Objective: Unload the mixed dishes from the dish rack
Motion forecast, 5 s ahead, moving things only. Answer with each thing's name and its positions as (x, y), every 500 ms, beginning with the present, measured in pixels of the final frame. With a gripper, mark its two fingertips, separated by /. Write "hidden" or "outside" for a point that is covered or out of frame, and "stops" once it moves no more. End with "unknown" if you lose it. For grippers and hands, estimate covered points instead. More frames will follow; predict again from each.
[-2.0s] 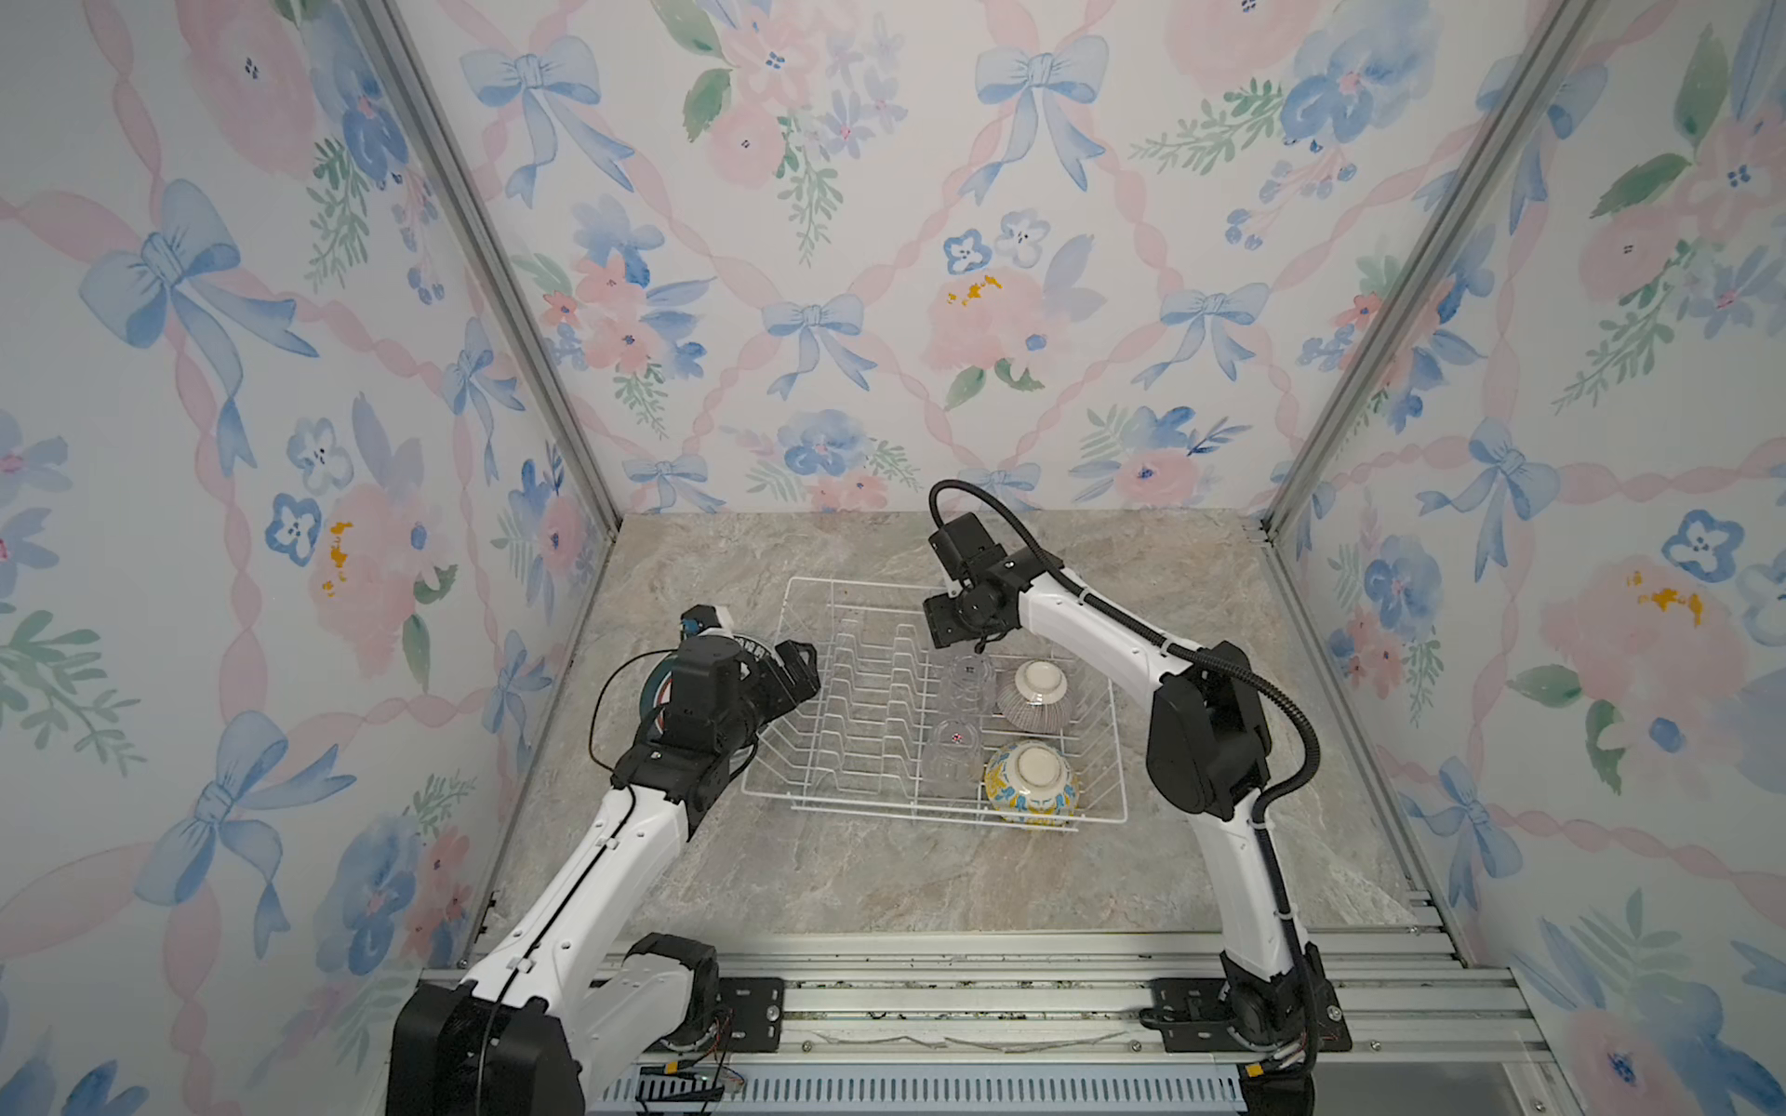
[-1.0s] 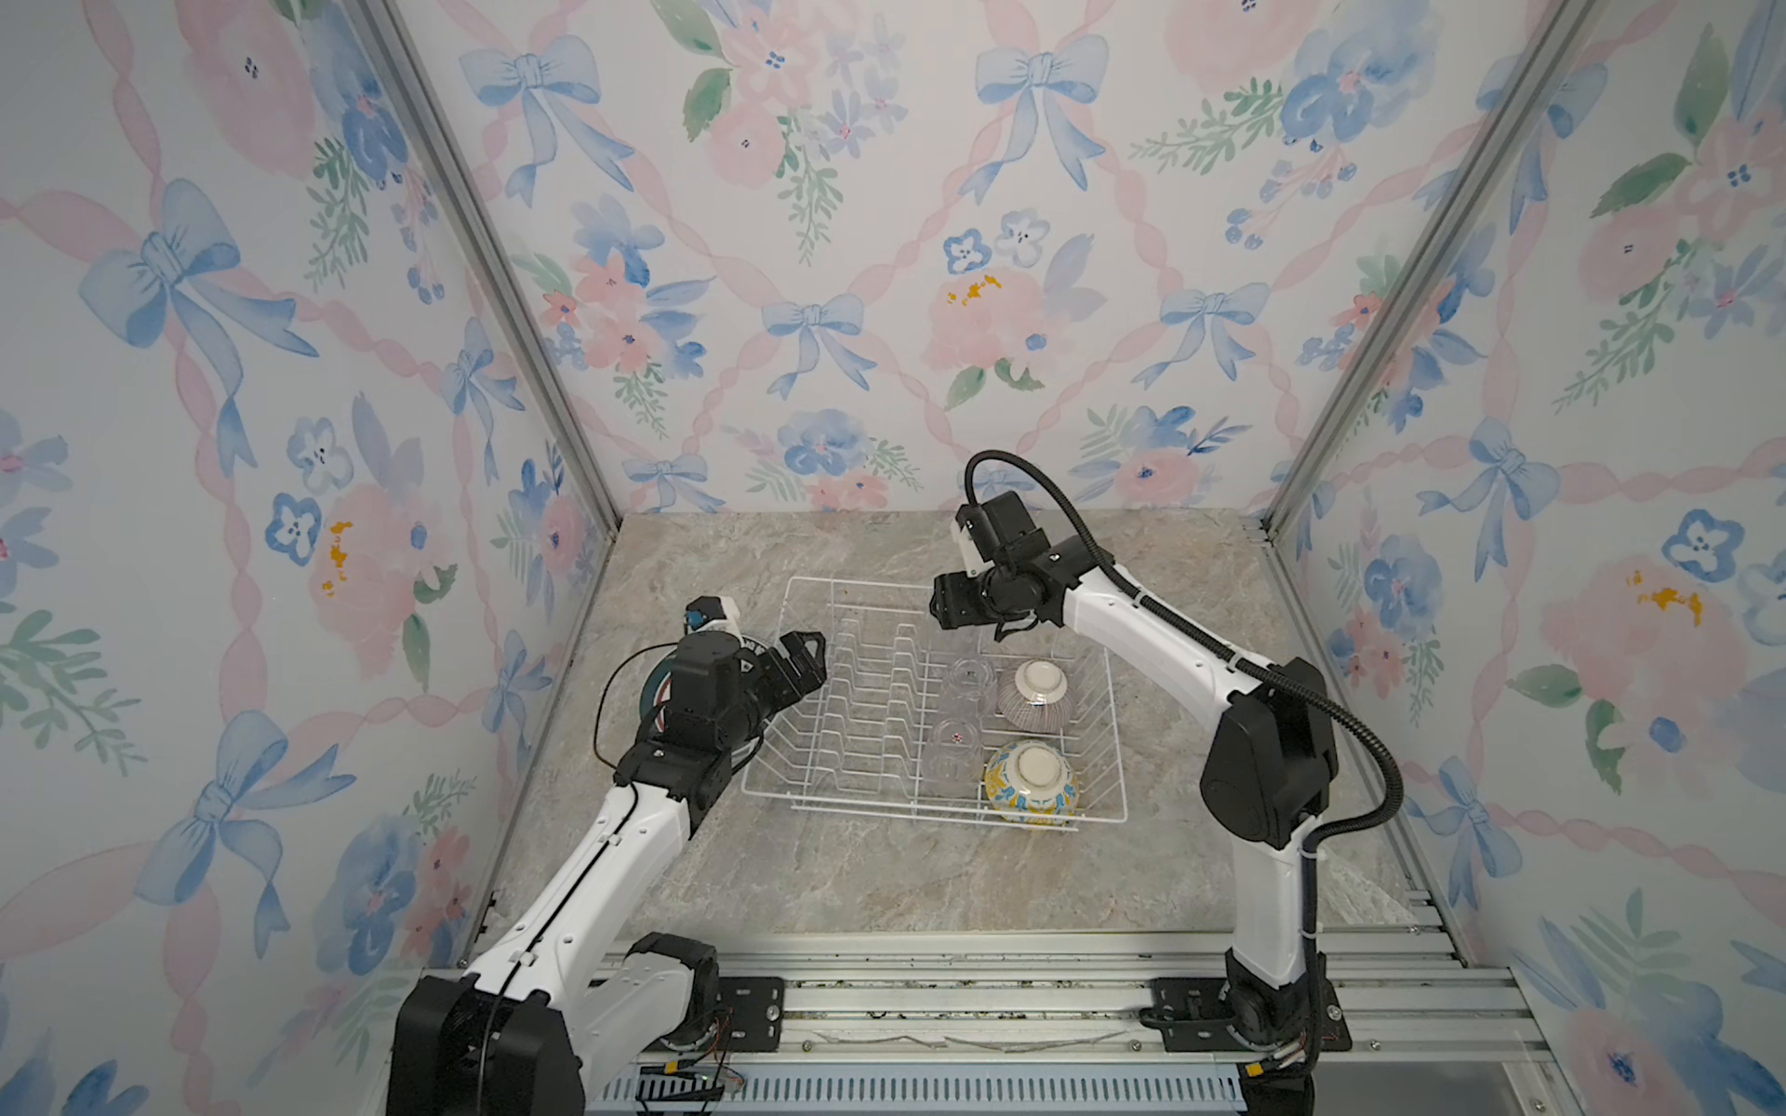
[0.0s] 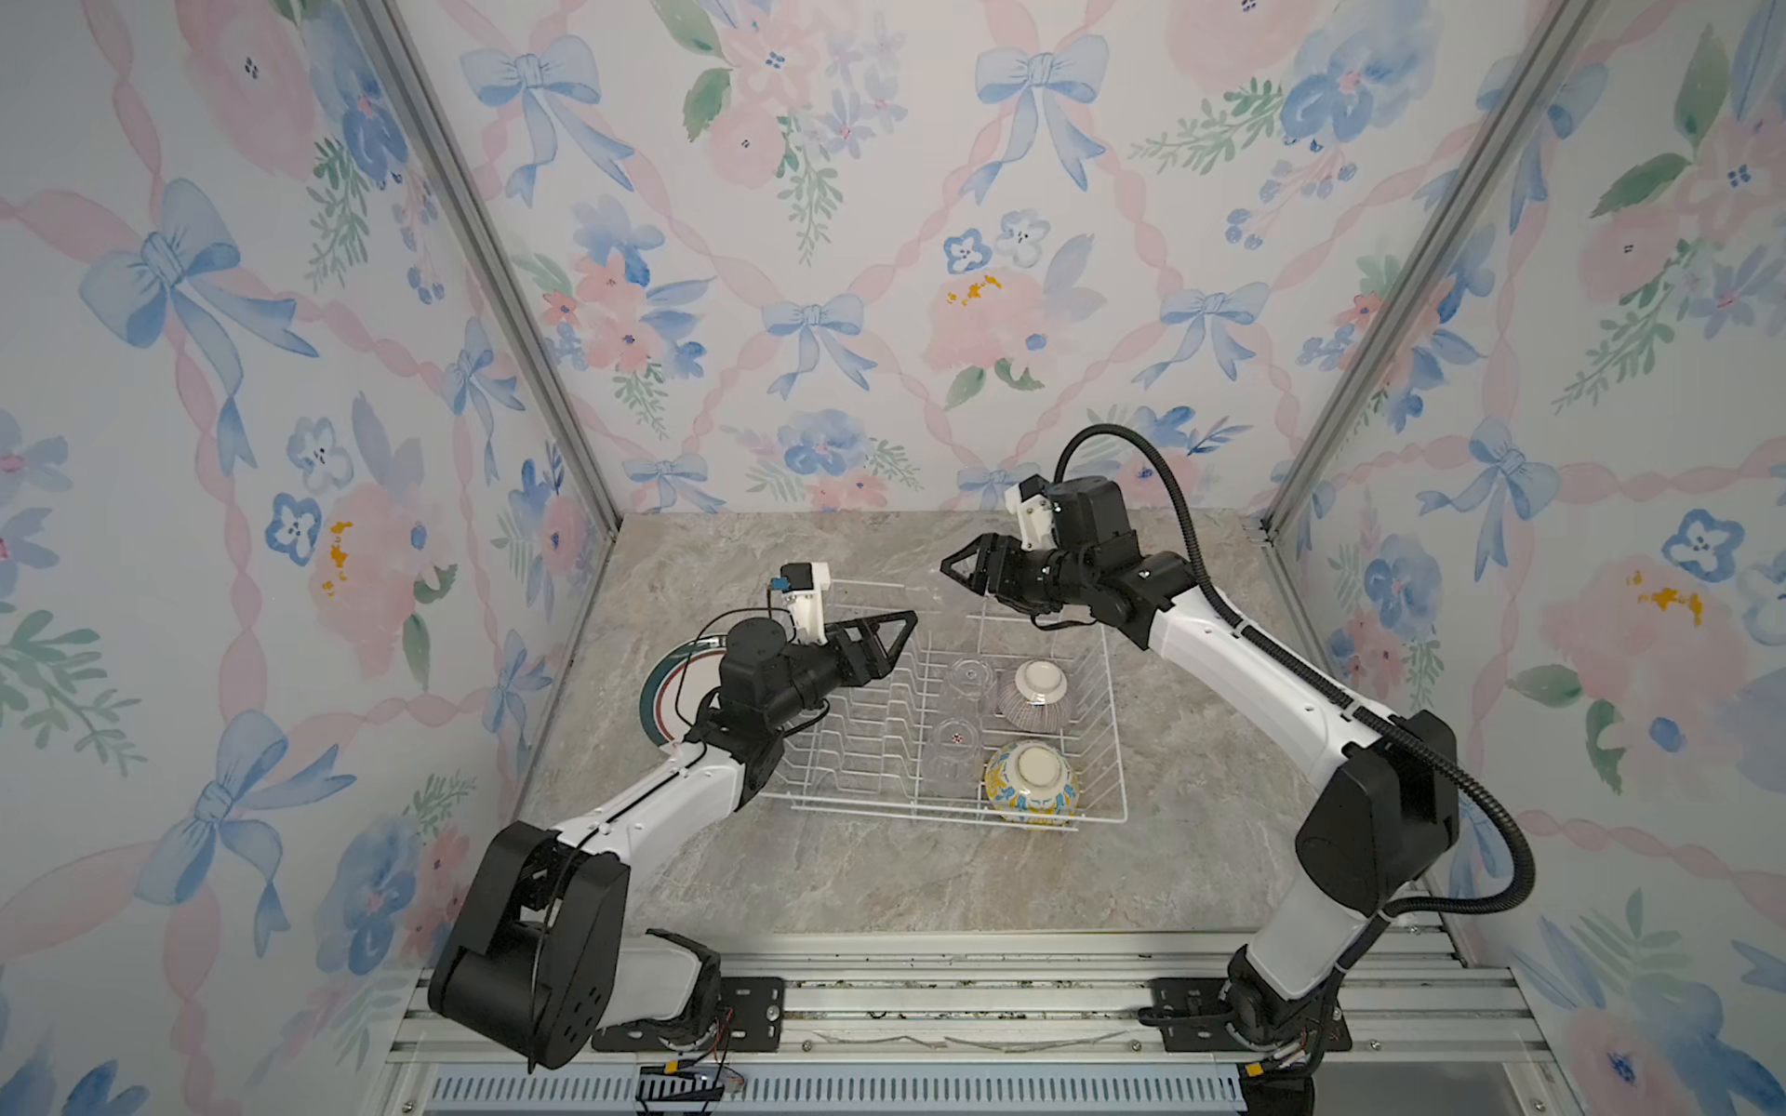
clear glass cup: (954, 572) (954, 558) (949, 561) (952, 564) (930, 569) (909, 574) (870, 583) (799, 593) hidden hidden hidden
robot's left gripper: (880, 624)/(915, 619) (924, 593)/(950, 597) (945, 586)/(963, 591) (959, 588)/(964, 590) (950, 581)/(951, 582) (928, 591)/(931, 591) (885, 590)/(888, 590) (811, 576)/(815, 575) (696, 571)/(701, 569) (664, 598)/(668, 596) (652, 617)/(656, 615)
robot's right gripper: (946, 565)/(979, 580) (950, 551)/(976, 573) (948, 548)/(969, 573) (951, 550)/(970, 575) (953, 544)/(981, 580) (964, 544)/(997, 574) (990, 575)/(1041, 590) (1009, 608)/(1069, 614) (1013, 626)/(1074, 628) (1012, 637)/(1073, 638) (1011, 643)/(1072, 643)

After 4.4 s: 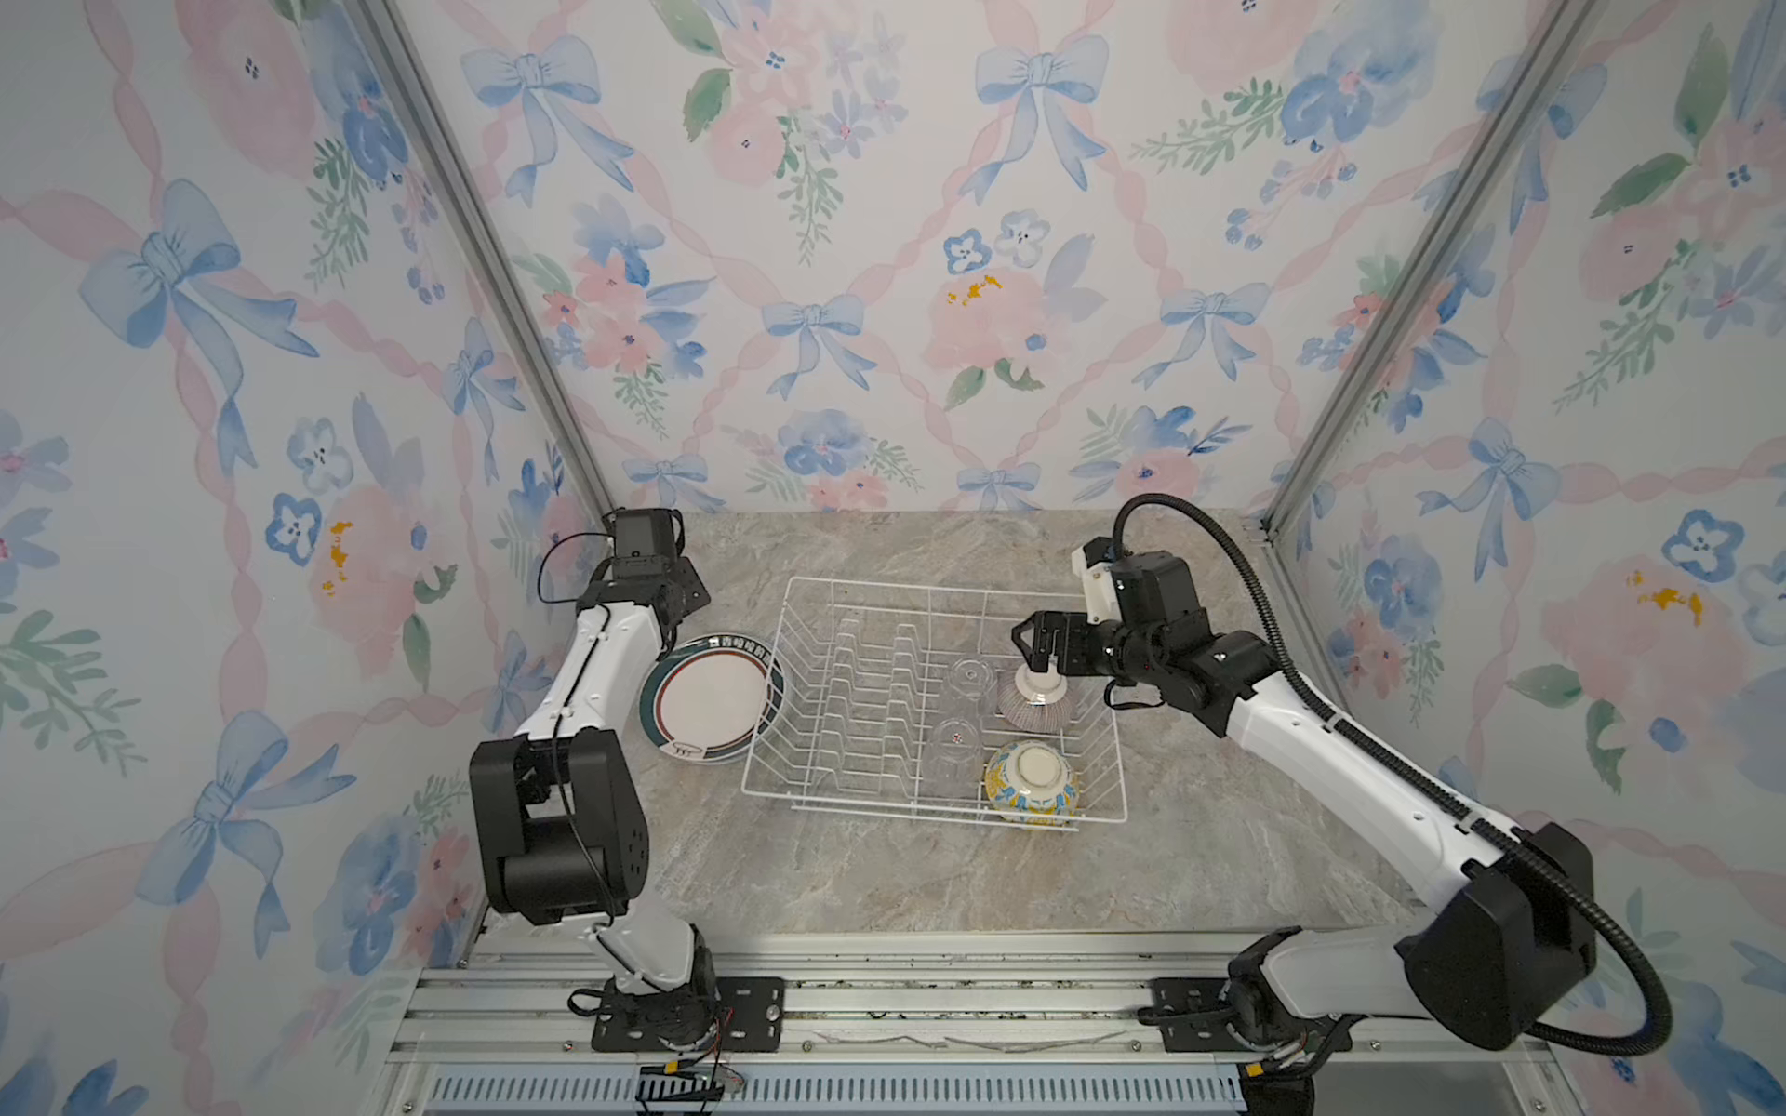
robot's left gripper: (667, 596)/(672, 594) (653, 613)/(657, 611) (647, 625)/(651, 623) (629, 643)/(676, 623) (611, 611)/(676, 584) (691, 590)/(762, 566) (794, 623)/(863, 609) (823, 622)/(889, 609) (825, 619)/(891, 606) (815, 625)/(882, 611) (813, 629)/(879, 614)
robot's right gripper: (1013, 635)/(1074, 636) (1012, 642)/(1073, 642) (1008, 647)/(1068, 646) (1008, 647)/(1068, 646) (1007, 649)/(1067, 648) (994, 666)/(1055, 662) (955, 690)/(1017, 679) (950, 688)/(1004, 678) (945, 686)/(1001, 675) stops

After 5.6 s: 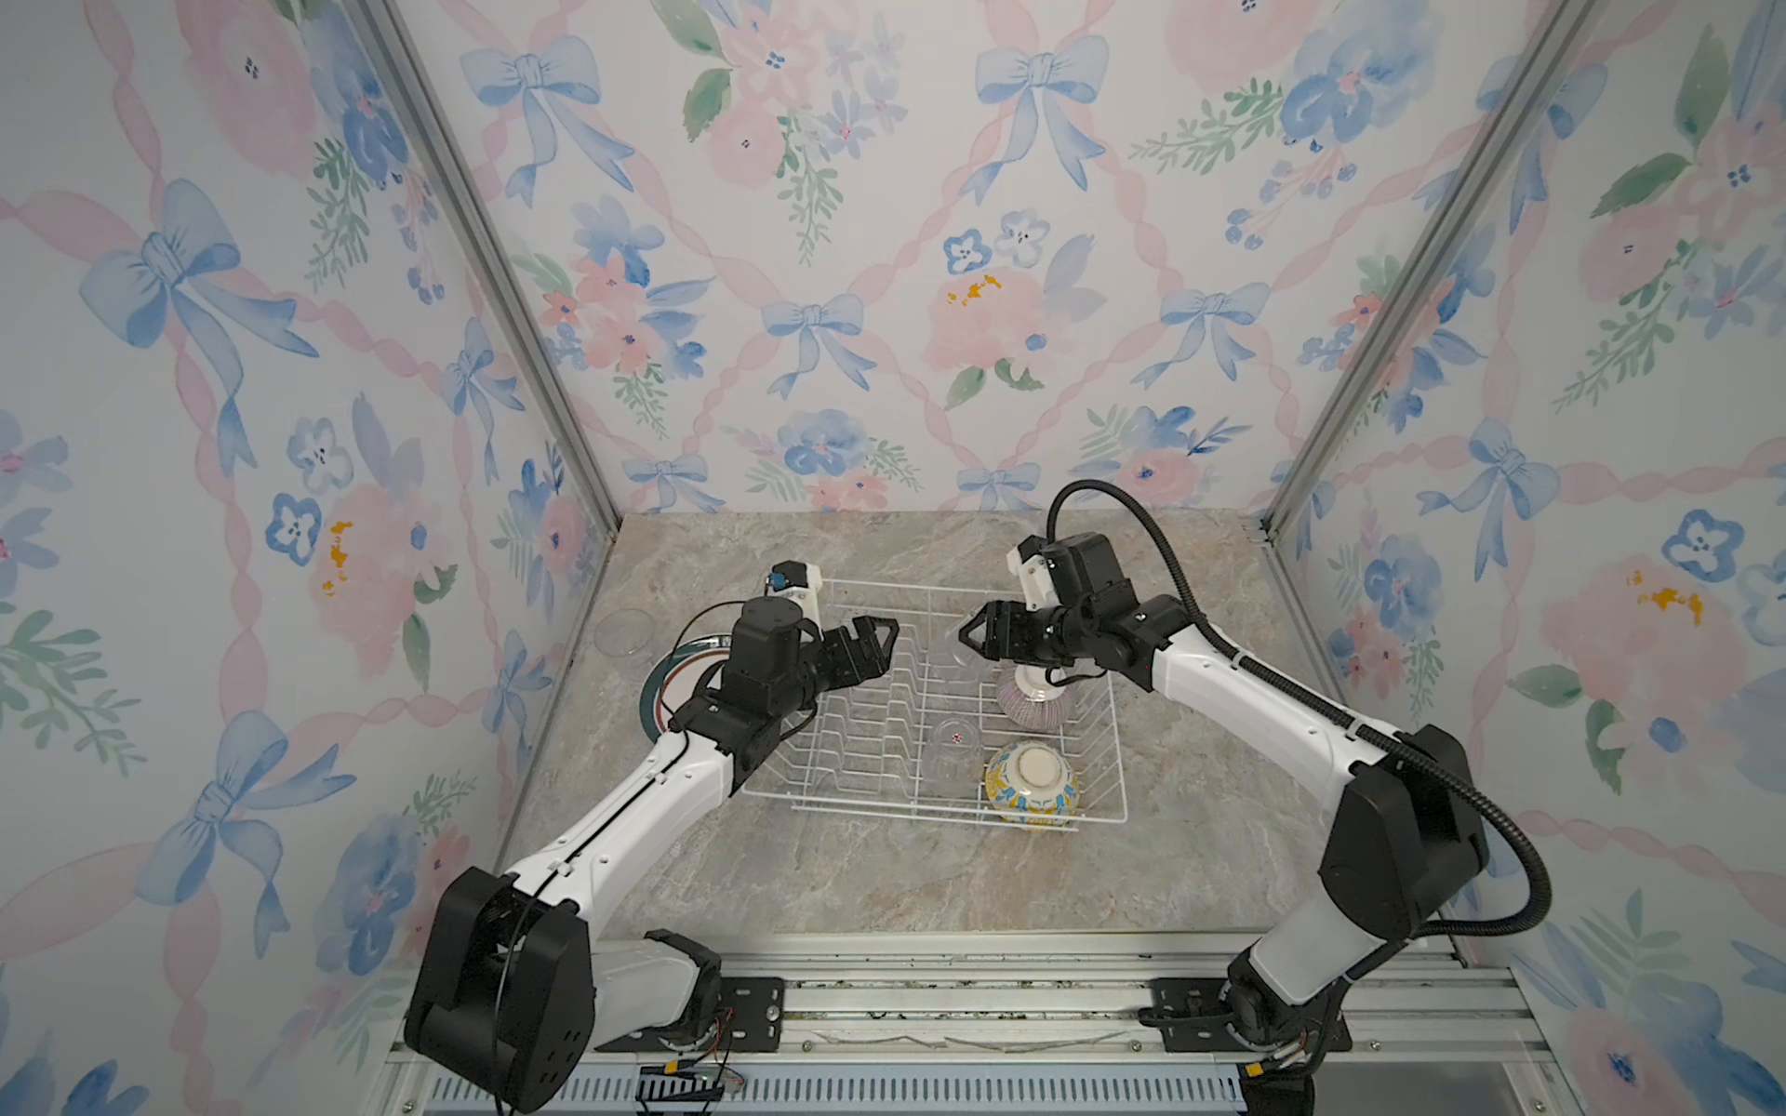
clear glass cup: (966, 644) (967, 626) (968, 609) (966, 599) (966, 595) (950, 597) (926, 602) (849, 620) hidden hidden hidden
robot's left gripper: (842, 640)/(896, 626) (894, 637)/(931, 629) (933, 643)/(957, 637) (960, 622)/(967, 620) (972, 624)/(974, 624) (953, 617)/(955, 617) (937, 626)/(938, 625) (860, 610)/(863, 609) (706, 636)/(709, 634) (641, 677)/(644, 675) (625, 705)/(627, 703)
robot's right gripper: (963, 634)/(1001, 640) (969, 607)/(1000, 622) (969, 600)/(996, 620) (974, 587)/(997, 610) (979, 576)/(1001, 599) (967, 588)/(1001, 619) (975, 588)/(1013, 613) (998, 592)/(1050, 605) (1002, 628)/(1056, 636) (1022, 637)/(1079, 644) (1029, 643)/(1085, 650)

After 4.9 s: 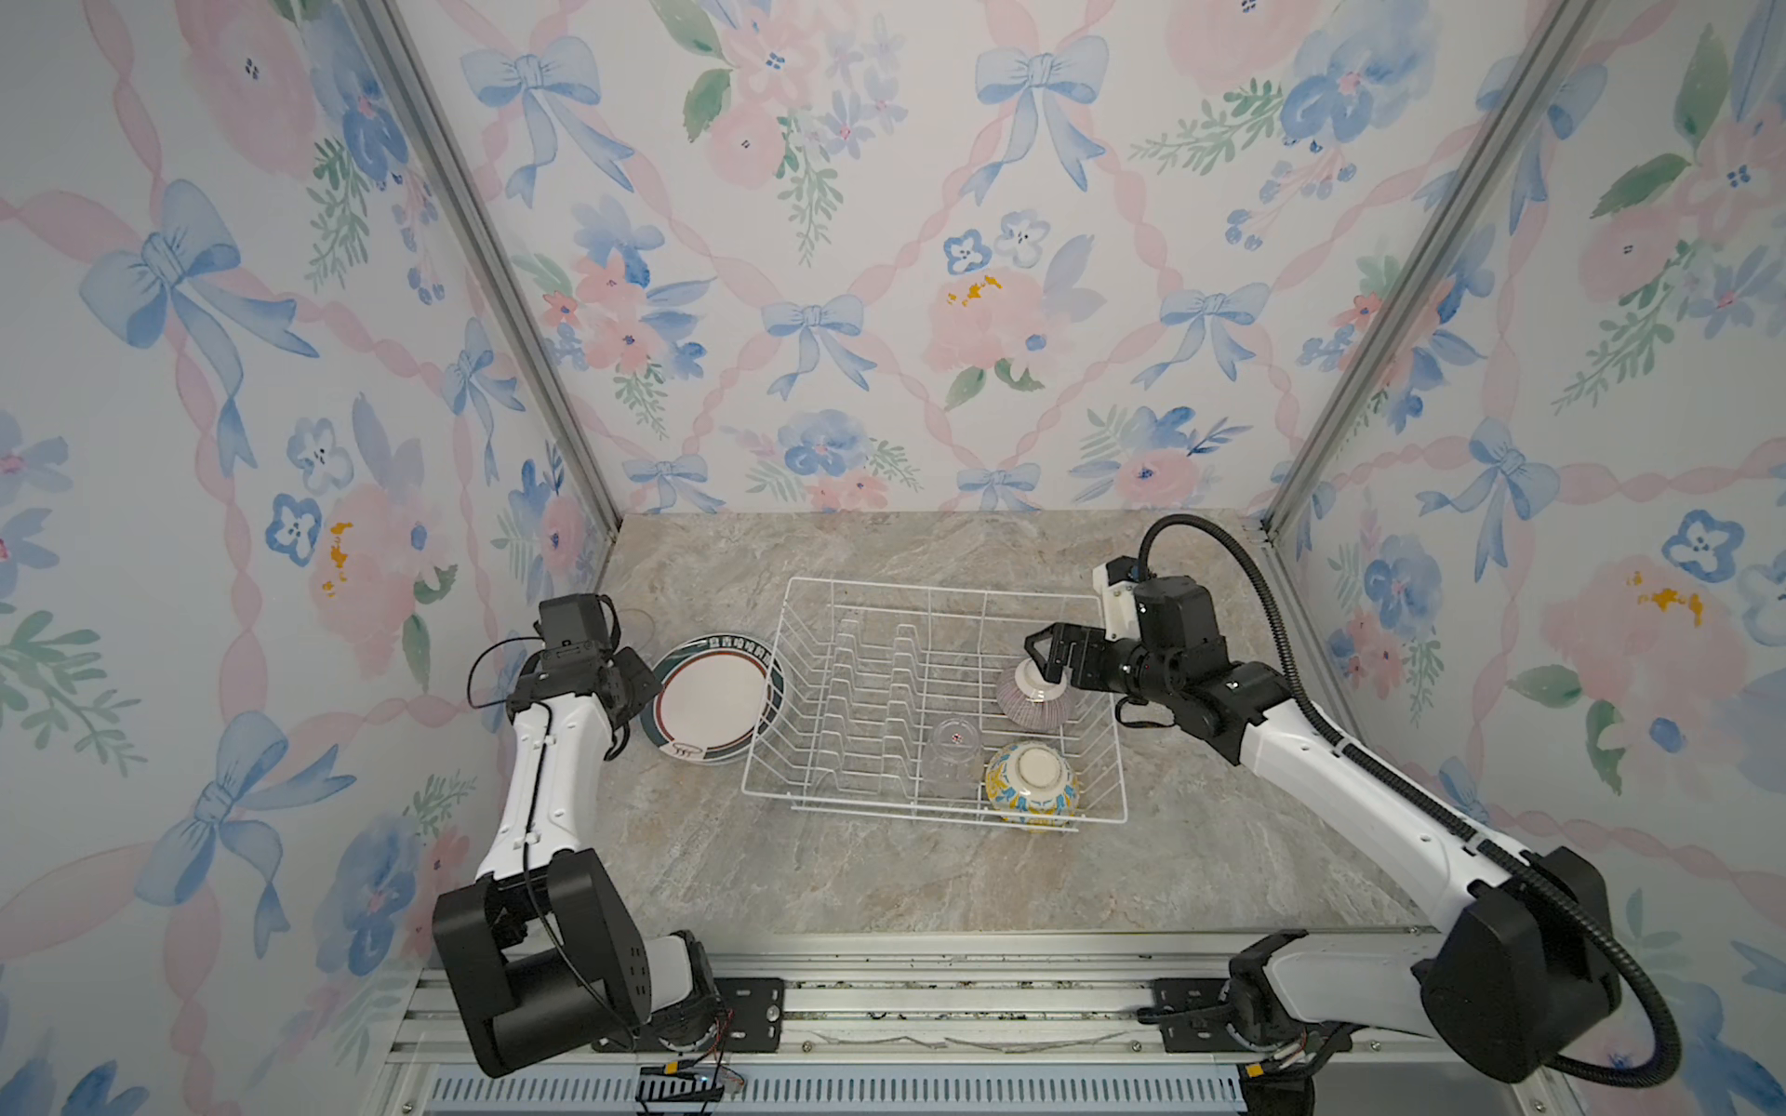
robot's left gripper: (625, 698)/(627, 696) (623, 700)/(625, 698) (625, 701)/(627, 700) (602, 698)/(642, 675) (604, 677)/(672, 640) (676, 678)/(742, 642) (729, 671)/(792, 641) (755, 675)/(813, 648) (760, 670)/(817, 644) stops
robot's right gripper: (1028, 642)/(1085, 649) (1030, 645)/(1087, 653) (1030, 646)/(1087, 654) (1030, 648)/(1087, 656) (1028, 649)/(1085, 658) (975, 689)/(1032, 684) (932, 738)/(992, 717) (927, 755)/(988, 728) stops

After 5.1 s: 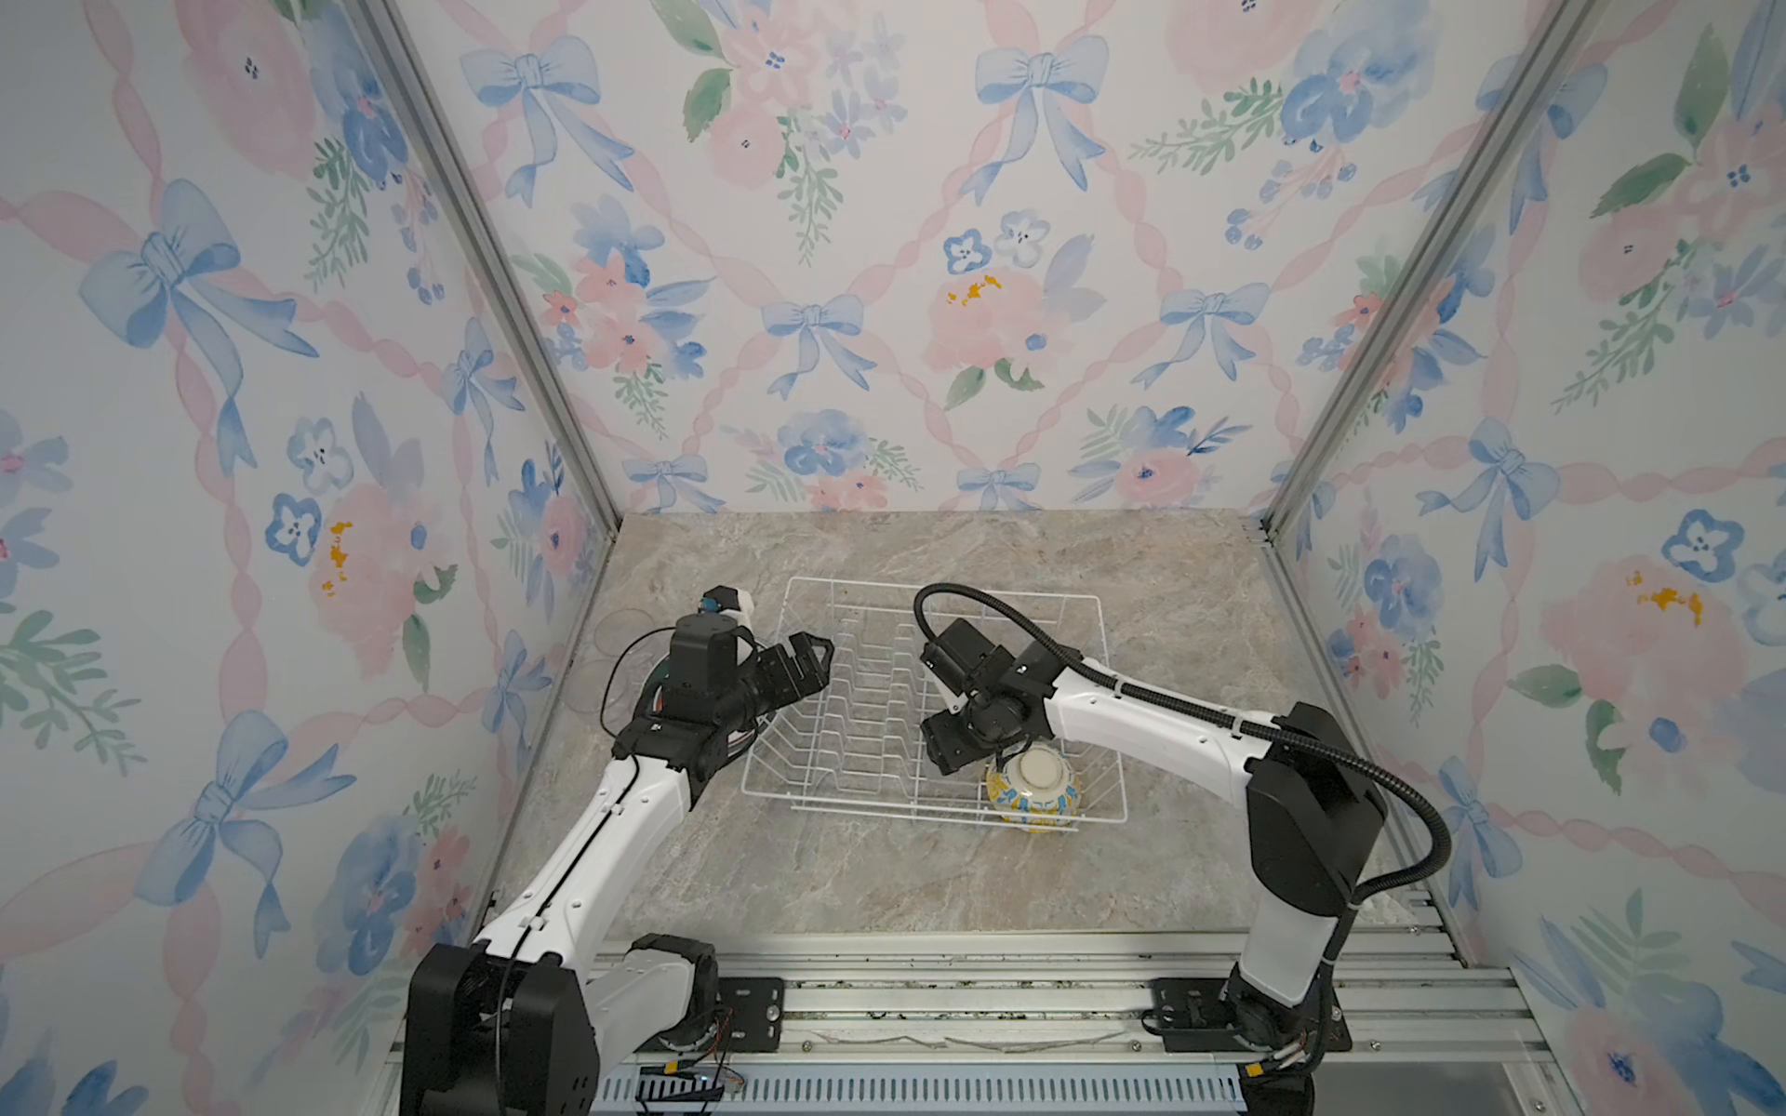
clear glass cup: (954, 745) (954, 714) (957, 664) (956, 612) (948, 598) (947, 583) (946, 574) (935, 584) (912, 600) hidden hidden
robot's left gripper: (775, 671)/(831, 647) (779, 669)/(834, 644) (800, 676)/(850, 650) (854, 658)/(896, 640) (917, 617)/(948, 611) (946, 600)/(961, 600) (962, 595)/(964, 595) (956, 600)/(958, 600) (911, 616)/(914, 616) (787, 641)/(791, 640) (715, 719)/(719, 717)
robot's right gripper: (933, 753)/(977, 733) (938, 715)/(981, 707) (951, 659)/(992, 659) (952, 601)/(985, 611) (942, 587)/(968, 602) (946, 578)/(965, 600) (945, 557)/(961, 592) (948, 565)/(967, 600) (973, 581)/(1011, 603) (1012, 594)/(1059, 610) (1026, 605)/(1072, 622)

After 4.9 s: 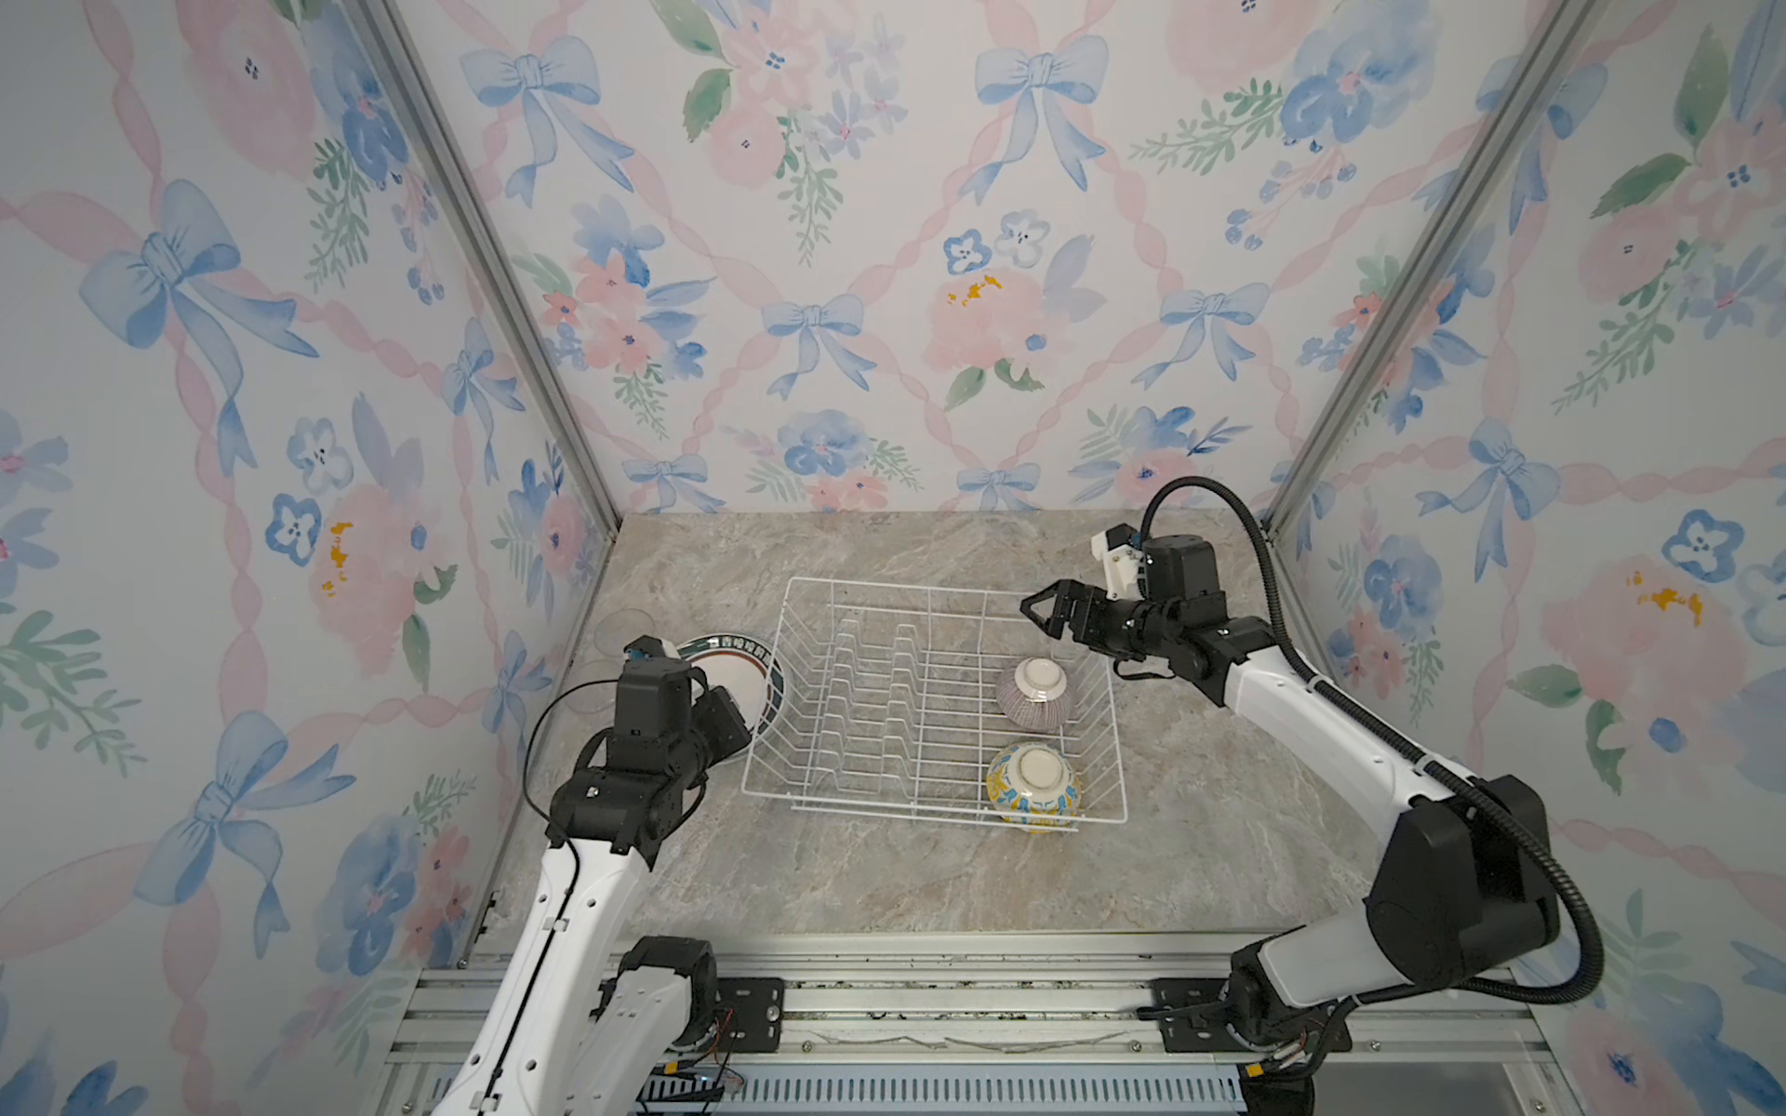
robot's left gripper: (724, 712)/(728, 710) (665, 751)/(668, 748) (640, 770)/(643, 766) (621, 749)/(625, 746) (616, 759)/(632, 745) (609, 748)/(647, 714) (616, 731)/(676, 683) (654, 696)/(715, 652) (730, 658)/(793, 626) (887, 635)/(948, 620) (939, 668)/(999, 657)
robot's right gripper: (1024, 605)/(1070, 622) (1029, 613)/(1073, 632) (1034, 613)/(1076, 632) (1040, 610)/(1082, 631) (1044, 608)/(1085, 630) (1044, 606)/(1085, 629) (1044, 604)/(1084, 628) (1040, 606)/(1082, 629) (1041, 623)/(1088, 645) (1079, 635)/(1135, 653) (1090, 690)/(1137, 700)

